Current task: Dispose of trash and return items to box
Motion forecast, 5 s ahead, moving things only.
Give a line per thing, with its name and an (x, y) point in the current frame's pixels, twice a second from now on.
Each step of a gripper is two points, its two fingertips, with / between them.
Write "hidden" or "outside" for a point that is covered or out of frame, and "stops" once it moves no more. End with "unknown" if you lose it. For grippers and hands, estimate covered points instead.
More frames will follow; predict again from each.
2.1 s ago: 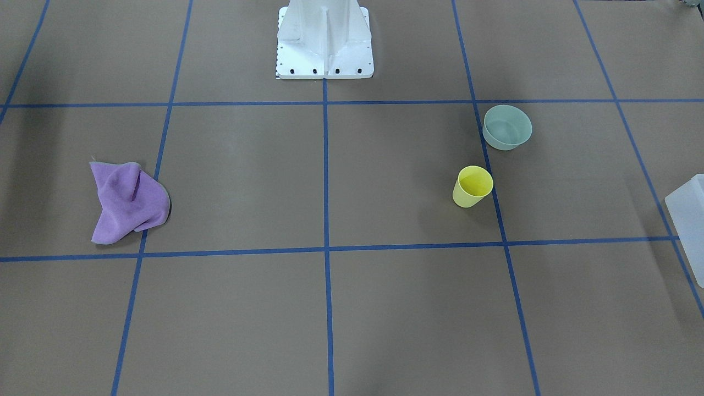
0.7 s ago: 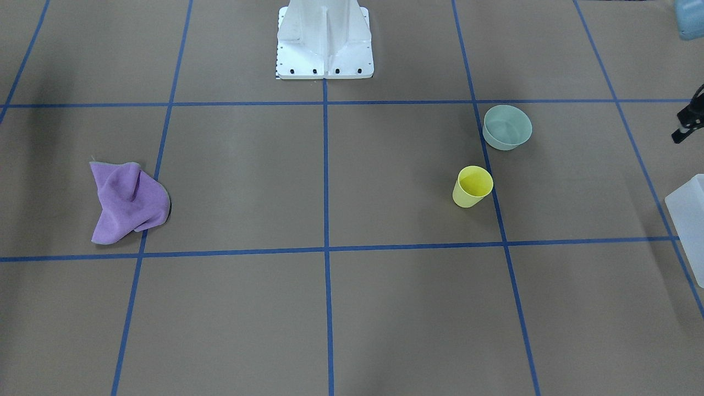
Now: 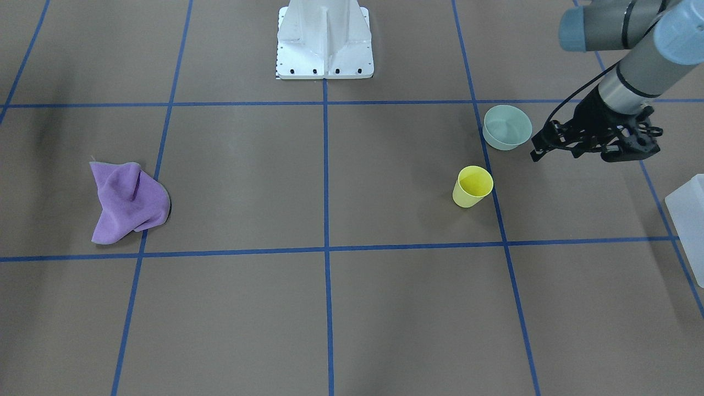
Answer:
yellow cup: (472, 186) (472, 186) (472, 186) (472, 186) (491, 184) (510, 182) hidden hidden hidden hidden hidden
purple cloth: (129, 201) (129, 201) (129, 201) (129, 201) (129, 201) (129, 201) (115, 203) (89, 206) (63, 208) hidden hidden
robot's left gripper: (572, 155)/(535, 158) (535, 166)/(498, 169) (513, 169)/(477, 172) (500, 173)/(476, 175) (484, 173)/(482, 173) (503, 170)/(502, 170) (597, 173)/(596, 173) outside outside outside outside
robot's right gripper: outside (26, 171)/outside (50, 185)/(0, 198) (59, 195)/(11, 209) (72, 204)/(25, 217) (92, 215)/(46, 227) (125, 211)/(84, 222) (121, 212)/(108, 215) (58, 205)/(57, 206) outside outside

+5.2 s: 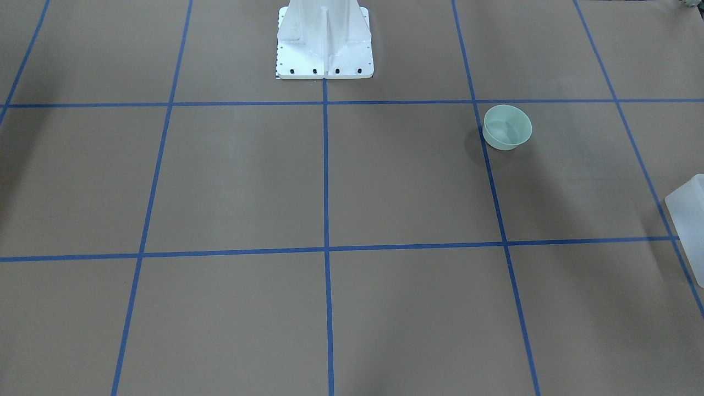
robot's left gripper: outside outside outside outside/(699, 171) (637, 151)/(603, 155) (562, 130)/(530, 133) (545, 125)/(518, 127) (539, 126)/(516, 129) (524, 132)/(522, 132) (563, 135)/(562, 135) (700, 181)/(699, 181)

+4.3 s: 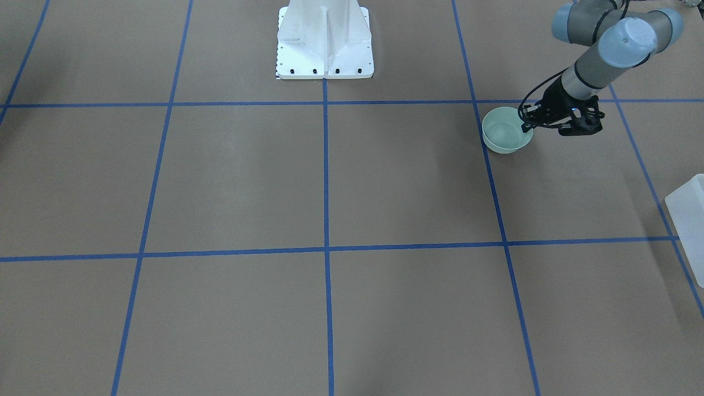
robot's left gripper: (526, 131)/(524, 131) (632, 155)/(631, 155) outside outside outside outside outside outside (694, 138)/(653, 138) (678, 117)/(638, 113) (683, 114)/(642, 108)

